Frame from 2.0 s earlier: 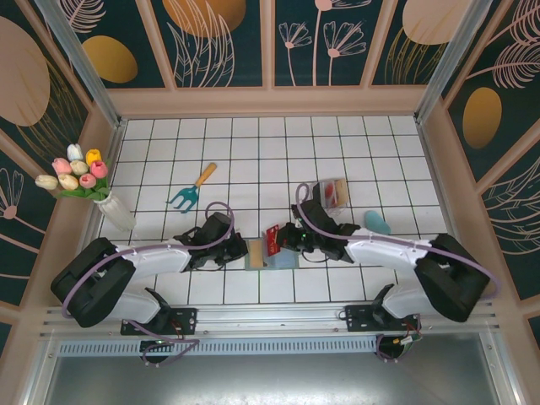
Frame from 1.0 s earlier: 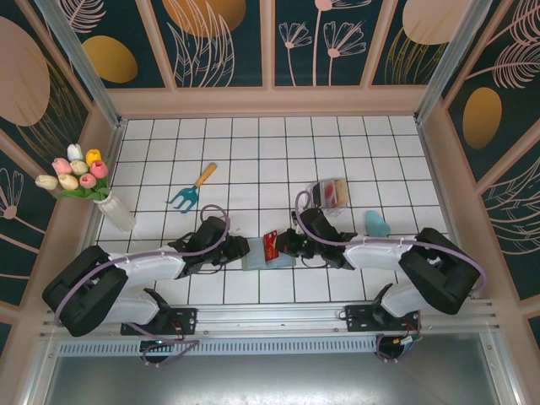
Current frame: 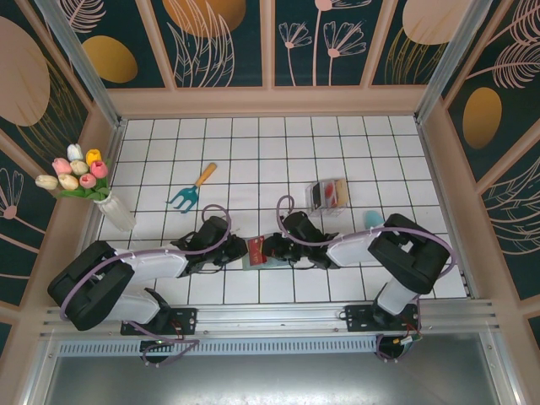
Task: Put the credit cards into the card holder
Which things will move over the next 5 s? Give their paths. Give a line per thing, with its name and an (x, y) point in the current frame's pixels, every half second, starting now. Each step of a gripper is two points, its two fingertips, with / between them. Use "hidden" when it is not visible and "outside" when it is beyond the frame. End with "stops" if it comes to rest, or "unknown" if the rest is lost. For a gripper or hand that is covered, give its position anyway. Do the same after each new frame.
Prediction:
robot's left gripper: (243, 250)/(246, 249) (243, 250)/(246, 249) (242, 249)/(245, 247) (241, 241)/(248, 238) (257, 243)/(261, 242) (255, 244)/(258, 243) (252, 239)/(259, 236) (266, 217)/(276, 213) (270, 212)/(281, 208) stops
robot's right gripper: (261, 249)/(263, 250) (267, 249)/(271, 250) (264, 250)/(265, 251) (275, 245)/(278, 245) (272, 246)/(274, 246) (288, 244)/(291, 244) (290, 223)/(294, 223) (329, 188)/(341, 190) (317, 195)/(328, 194) (318, 195)/(328, 193) (322, 193)/(328, 192)

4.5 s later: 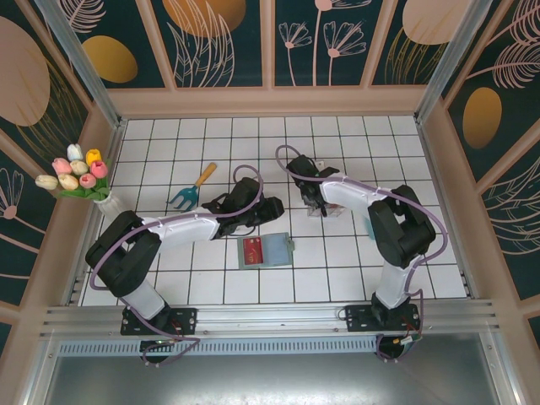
clear plastic box of cards: (327, 198) (327, 198) (328, 198) (328, 198) (319, 201) (312, 205) (310, 205) (309, 206) (311, 205) stops
robot's right gripper: (318, 195)/(328, 193) (322, 193)/(328, 192) (325, 191)/(329, 190) (320, 193)/(329, 191) (307, 198)/(312, 197) (297, 202)/(301, 201) (301, 197)/(312, 194) (301, 201)/(311, 197) (305, 200)/(312, 197) (309, 196)/(313, 195) (306, 199)/(315, 196)

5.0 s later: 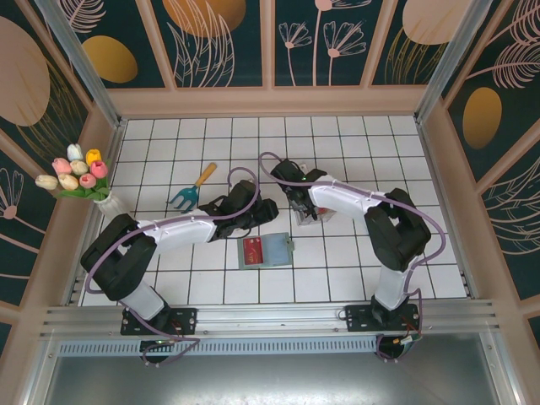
clear plastic box of cards: (314, 204) (315, 204) (315, 204) (315, 203) (316, 203) (318, 203) (311, 203) (303, 205) (304, 204) (304, 203) (308, 202)
robot's left gripper: (262, 214)/(274, 210) (262, 214)/(274, 210) (262, 215)/(274, 210) (262, 215)/(274, 210) (261, 215)/(274, 211) (262, 216)/(274, 211) (259, 215)/(272, 210) (254, 212)/(266, 206) (266, 204)/(277, 198) (258, 210)/(269, 203) (257, 209)/(268, 201)
robot's right gripper: (306, 199)/(315, 196) (307, 201)/(314, 198) (311, 198)/(318, 196) (308, 202)/(317, 199) (313, 198)/(320, 196) (314, 201)/(322, 199) (301, 201)/(304, 200) (287, 202)/(295, 201) (295, 198)/(304, 196) (296, 203)/(307, 198) (302, 201)/(309, 197)

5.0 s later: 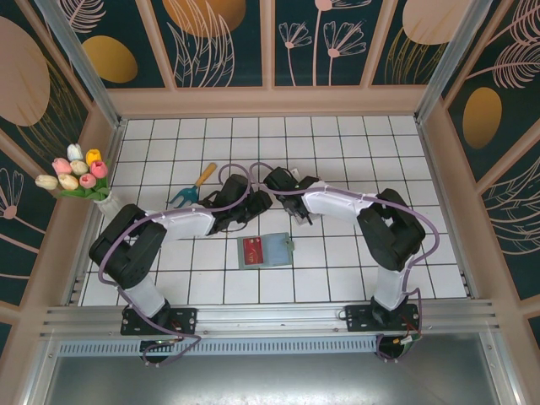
black credit card: hidden hidden hidden hidden hidden (294, 182) (289, 173) (281, 175) (277, 181) (275, 189) (279, 191)
clear plastic box of cards: (308, 202) (312, 199) (316, 196) stops
robot's left gripper: (257, 209)/(268, 201) (256, 209)/(268, 202) (256, 209)/(268, 202) (257, 207)/(268, 200) (258, 206)/(269, 199) (259, 199)/(270, 190) (270, 178)/(277, 170) (278, 171)/(278, 171) (270, 185)/(270, 185) (272, 184)/(272, 183) (275, 189)/(276, 186)
robot's right gripper: (301, 201)/(309, 197) (307, 198)/(311, 197) (309, 196)/(310, 196) (310, 195)/(311, 195) (310, 188)/(310, 188) (304, 177)/(305, 177) (298, 172)/(298, 172) (293, 173)/(293, 173) (292, 177)/(296, 180) (280, 184)/(287, 188) (280, 189)/(284, 191)

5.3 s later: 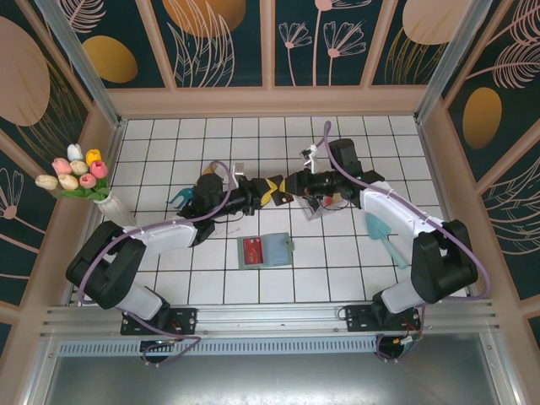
black credit card: (279, 191) (282, 189) (276, 193) (269, 197) (266, 200) (266, 201) (271, 199) (272, 200) (272, 200) (270, 207) (262, 225)
robot's left gripper: (276, 189)/(276, 186) (276, 189)/(277, 186) (276, 188)/(277, 187) (265, 194)/(265, 194) (262, 198)/(262, 198) (262, 198)/(262, 198) (267, 197)/(267, 196) (268, 196)/(269, 195) (267, 199)/(268, 197) (266, 200)/(267, 199) (260, 207)/(260, 207)
robot's right gripper: (281, 188)/(284, 190) (286, 186)/(289, 187) (295, 180)/(296, 180) (315, 183)/(317, 184) (314, 194)/(315, 193) (306, 197)/(314, 195) (282, 187)/(295, 186) (277, 194)/(281, 195) (280, 195)/(280, 195) (282, 193)/(282, 194) (292, 200)/(297, 202)

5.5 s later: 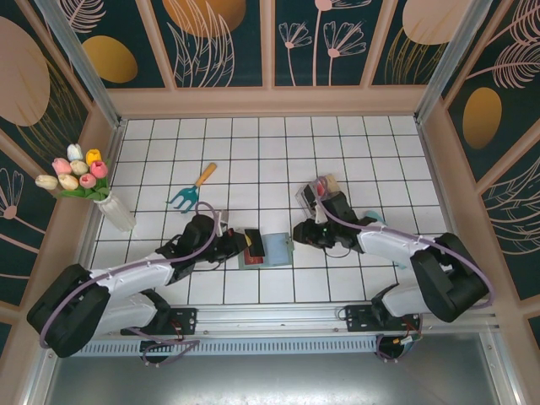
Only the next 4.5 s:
black credit card: (255, 243) (259, 246) (264, 250) (270, 249) (274, 249) (276, 249) (277, 250) stops
robot's left gripper: (249, 242)/(249, 242) (253, 246)/(253, 246) (258, 250)/(258, 250) (264, 247)/(264, 247) (269, 248)/(270, 248) (268, 248)/(272, 246) (267, 248)/(269, 248) (267, 246)/(272, 244) (255, 239)/(259, 237) (256, 243)/(259, 242)
robot's right gripper: (294, 236)/(300, 238) (292, 239)/(299, 241) (291, 242)/(295, 244) (290, 242)/(294, 243) (290, 242)/(294, 243) (291, 242)/(295, 243) (291, 242)/(295, 243) (293, 237)/(300, 239) (280, 238)/(283, 238) (282, 248)/(285, 248)

